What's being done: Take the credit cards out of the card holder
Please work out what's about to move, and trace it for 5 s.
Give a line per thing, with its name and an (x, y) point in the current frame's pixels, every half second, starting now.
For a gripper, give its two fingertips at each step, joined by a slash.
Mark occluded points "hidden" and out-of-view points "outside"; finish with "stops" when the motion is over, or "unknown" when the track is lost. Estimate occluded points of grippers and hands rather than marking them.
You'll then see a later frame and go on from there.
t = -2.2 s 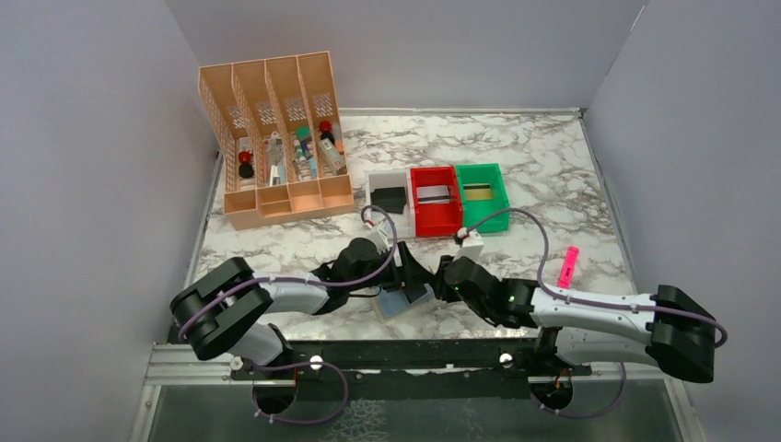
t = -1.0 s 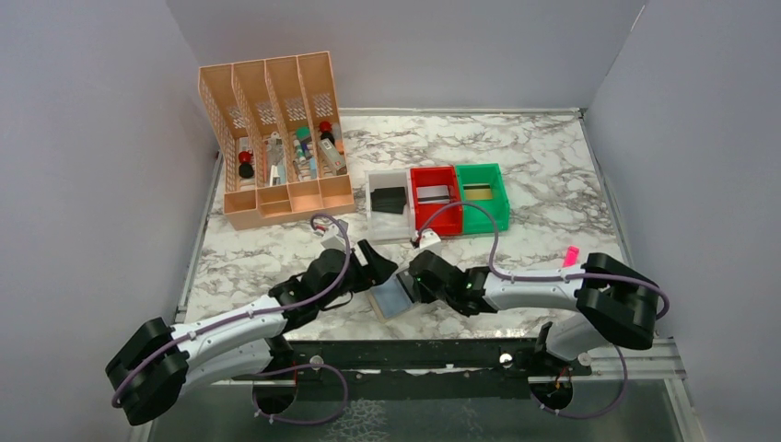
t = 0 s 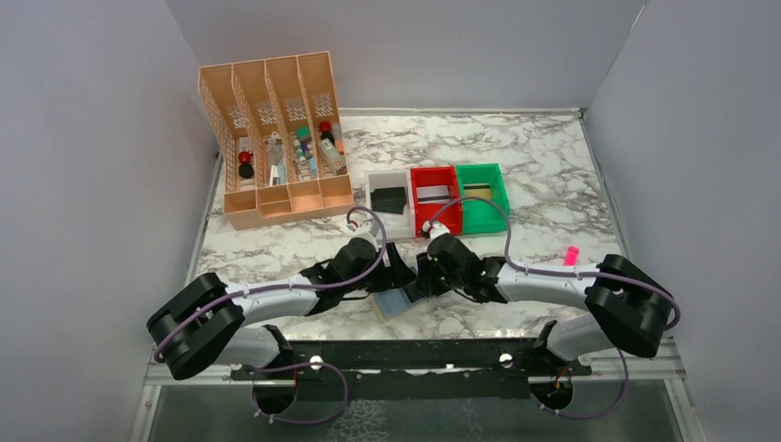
robot's left gripper: (395, 278)/(415, 275) (401, 283)/(420, 281) (401, 289)/(412, 286) (404, 290)/(407, 289) (402, 291)/(405, 290) stops

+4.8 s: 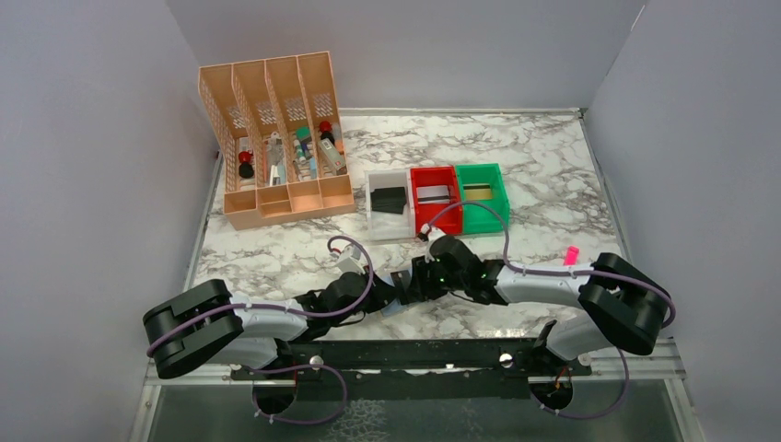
black credit card: (403, 287) (400, 287) (399, 286) (390, 283) (388, 274) (386, 265) (390, 264) (396, 270) (398, 273) (400, 274) (405, 258)
robot's left gripper: (399, 290)/(399, 290) (398, 291)/(400, 290) (400, 289)/(400, 289) (389, 284)/(389, 284) (380, 277)/(380, 277) (376, 258)/(376, 258) (387, 268)/(387, 268) (393, 272)/(393, 272) (394, 277)/(394, 277) (394, 279)/(395, 279) (379, 277)/(394, 278)
robot's right gripper: (407, 293)/(416, 290) (406, 292)/(414, 290) (406, 291)/(415, 290) (412, 290)/(422, 287) (404, 280)/(428, 274) (410, 275)/(436, 268) (406, 277)/(420, 273) (405, 279)/(412, 275) (405, 280)/(406, 278) (404, 280)/(404, 280) (412, 261)/(412, 261)

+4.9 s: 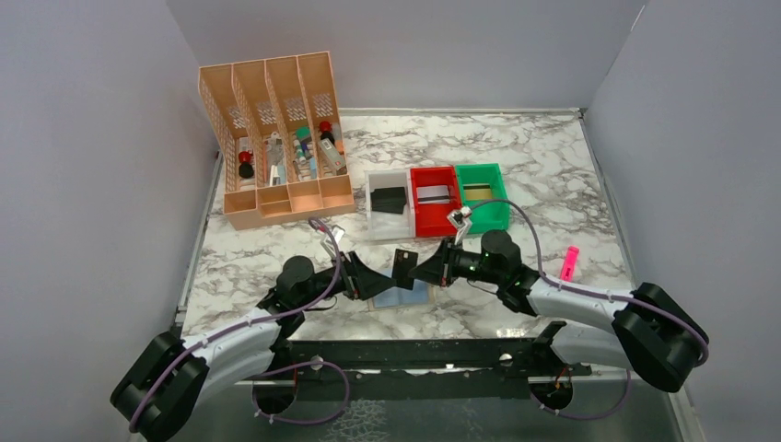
black credit card: (404, 269) (407, 219) (393, 192) hidden hidden hidden hidden (390, 200) stops
robot's left gripper: (384, 277)/(395, 280) (352, 269)/(376, 263) (329, 277)/(356, 268) (326, 277)/(354, 268) (326, 276)/(354, 267) (326, 277)/(354, 268) (327, 276)/(355, 268) (330, 276)/(358, 267) stops
robot's right gripper: (410, 272)/(410, 272) (410, 220)/(410, 220) (397, 195)/(397, 195) (397, 193)/(397, 193) (392, 197)/(393, 196) (392, 199)/(394, 195) (388, 194)/(394, 184) (394, 216)/(408, 209) (389, 296)/(404, 288) (378, 299)/(395, 289) (372, 296)/(392, 286)

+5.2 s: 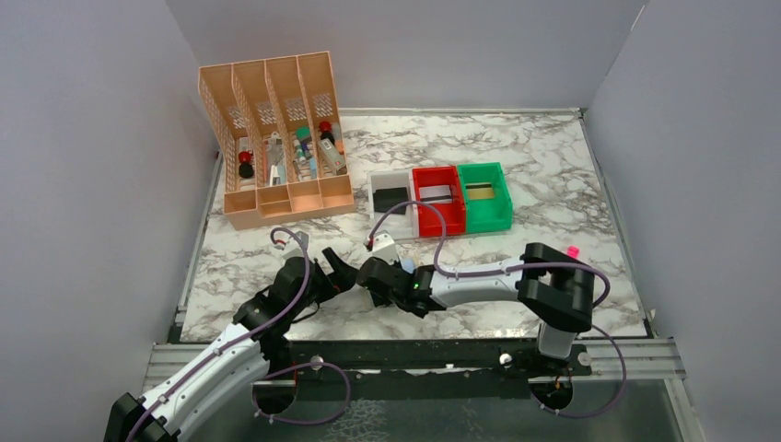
blue card holder: (394, 284) (394, 285) (394, 286) (393, 286) (392, 286) (391, 289) (389, 293) (389, 293) (392, 292) (397, 292) (415, 290)
robot's left gripper: (332, 282)/(358, 271) (335, 282)/(361, 271) (337, 282)/(362, 273) (334, 282)/(359, 272) (333, 284)/(359, 273) (334, 283)/(359, 272) (338, 281)/(363, 272) (365, 282)/(386, 277) (382, 282)/(404, 279) (392, 281)/(415, 277) (408, 278)/(430, 275)
robot's right gripper: (375, 290)/(388, 284) (384, 289)/(386, 288) (374, 300)/(394, 290) (371, 299)/(392, 287) (372, 295)/(390, 286) (377, 295)/(390, 289) (389, 292)/(392, 291) (395, 292)/(398, 291) (395, 292)/(398, 292) (397, 291)/(402, 292) (414, 288)/(429, 288)

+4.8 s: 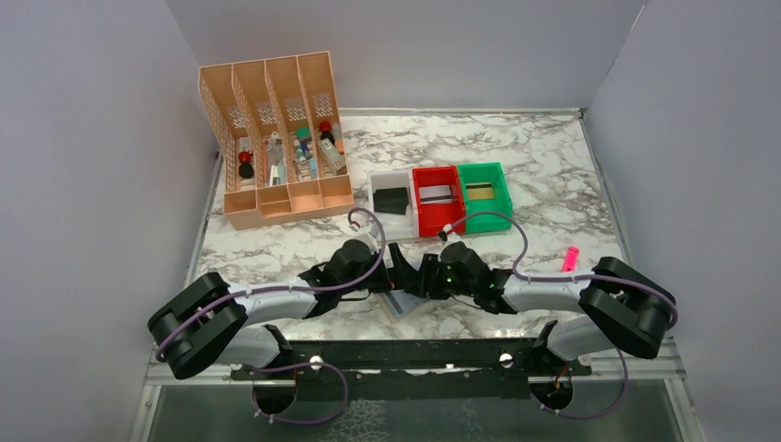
blue card holder: (404, 292) (428, 288) (445, 282) (443, 284) (429, 293) (419, 299) stops
robot's left gripper: (399, 279)/(422, 275) (418, 277)/(439, 275) (436, 274)/(455, 272) (436, 276)/(455, 273) (427, 282)/(447, 279) (426, 282)/(445, 278) (429, 282)/(447, 278) (414, 268)/(436, 265) (348, 269)/(374, 260) (339, 274)/(364, 263) (339, 275)/(364, 264)
robot's right gripper: (405, 289)/(416, 290) (423, 285)/(440, 287) (441, 279)/(462, 281) (437, 281)/(453, 283) (422, 294)/(425, 294) (423, 292)/(432, 295) (444, 285)/(456, 287) (442, 283)/(453, 283) (408, 298)/(419, 293) (400, 305)/(416, 297) (395, 301)/(407, 296)

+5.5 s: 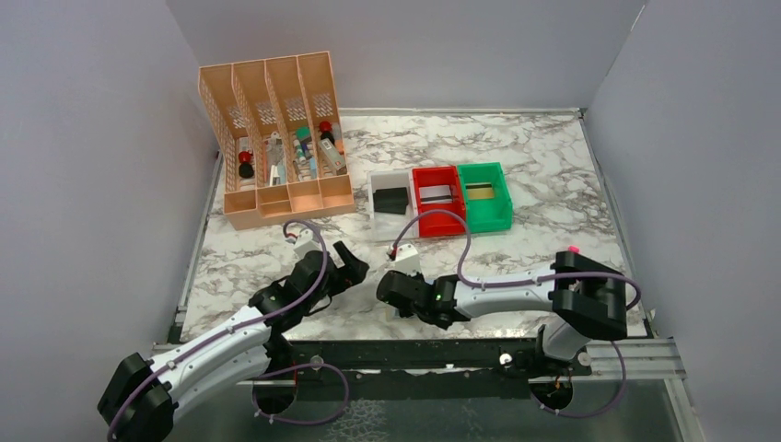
robot's left gripper: (341, 275)/(366, 265) (360, 274)/(383, 267) (377, 280)/(397, 275) (385, 283)/(403, 277) (398, 288)/(407, 285) (403, 284)/(409, 282) (423, 282)/(429, 280) (408, 278)/(418, 276) (394, 283)/(409, 280) (407, 287)/(422, 286) (412, 292)/(423, 291)
robot's right gripper: (401, 297)/(402, 297) (399, 297)/(399, 297) (402, 296)/(402, 296) (402, 295)/(402, 295) (404, 297)/(404, 297) (403, 292)/(412, 290) (430, 282)/(441, 280) (428, 294)/(434, 293) (422, 299)/(430, 297) (424, 294)/(433, 292) (426, 294)/(435, 292)

